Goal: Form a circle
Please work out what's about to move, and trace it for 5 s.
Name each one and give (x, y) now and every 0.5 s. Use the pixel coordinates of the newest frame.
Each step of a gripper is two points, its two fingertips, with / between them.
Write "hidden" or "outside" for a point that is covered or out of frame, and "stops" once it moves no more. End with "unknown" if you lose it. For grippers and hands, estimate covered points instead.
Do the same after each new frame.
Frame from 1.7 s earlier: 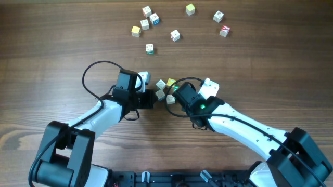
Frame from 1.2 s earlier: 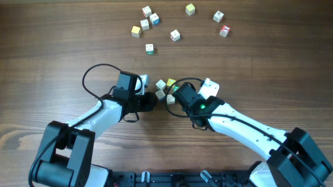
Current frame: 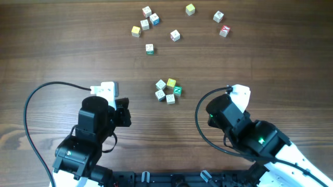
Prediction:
robot's left gripper: (127, 100)/(127, 100) (110, 96)/(110, 96) (101, 95)/(101, 95) stops
robot's right gripper: (219, 107)/(220, 107) (193, 90)/(193, 90) (194, 74)/(194, 74) (184, 78)/(184, 78) (177, 81)/(178, 81) (178, 84)/(178, 84) (178, 84)/(178, 84) (177, 84)/(177, 84) (185, 80)/(185, 80) (190, 91)/(190, 91) (185, 91)/(185, 91)

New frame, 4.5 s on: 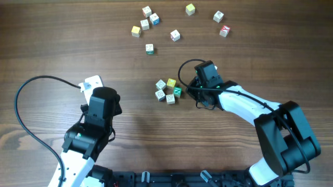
robot's left gripper: (103, 96)/(103, 96) (103, 96)/(103, 96) (103, 96)/(103, 96) (104, 96)/(104, 96) (104, 95)/(104, 95) (84, 104)/(111, 96) (84, 118)/(112, 110) (84, 119)/(112, 111) (85, 119)/(113, 111) (85, 119)/(113, 111) (85, 115)/(112, 108)
robot's right gripper: (190, 91)/(190, 91) (185, 91)/(185, 91) (183, 91)/(183, 91) (183, 91)/(184, 92) (195, 89)/(195, 89) (214, 83)/(238, 88) (216, 88)/(242, 94) (266, 84)/(295, 86) (256, 89)/(281, 92) (252, 92)/(274, 97) (252, 92)/(274, 97)

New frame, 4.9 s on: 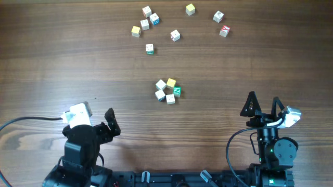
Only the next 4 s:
robot's left gripper: (84, 118)/(112, 110) (76, 103)/(104, 96) (79, 102)/(106, 97) stops
robot's right gripper: (252, 92)/(274, 97) (252, 92)/(274, 97) (252, 92)/(274, 97) (252, 92)/(274, 97) (249, 93)/(271, 97) (240, 95)/(268, 95) stops

